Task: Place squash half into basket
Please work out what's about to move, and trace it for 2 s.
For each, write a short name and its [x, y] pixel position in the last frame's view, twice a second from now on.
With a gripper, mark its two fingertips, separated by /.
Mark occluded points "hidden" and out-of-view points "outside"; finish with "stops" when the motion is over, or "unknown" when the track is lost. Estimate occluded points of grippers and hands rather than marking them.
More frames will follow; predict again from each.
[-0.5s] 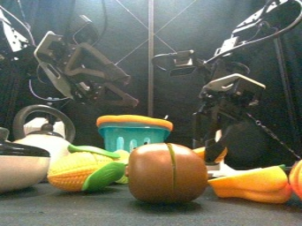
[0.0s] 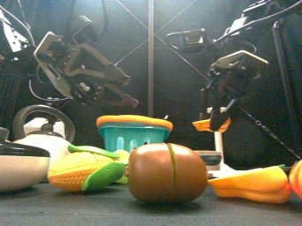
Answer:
orange squash half: [212, 125] [202, 130] [185, 121] [168, 106] hidden
right gripper: [214, 130]/[205, 125] [202, 134]/[197, 130] [183, 125]/[181, 121] [165, 109]/[165, 106] [138, 129]/[137, 125]

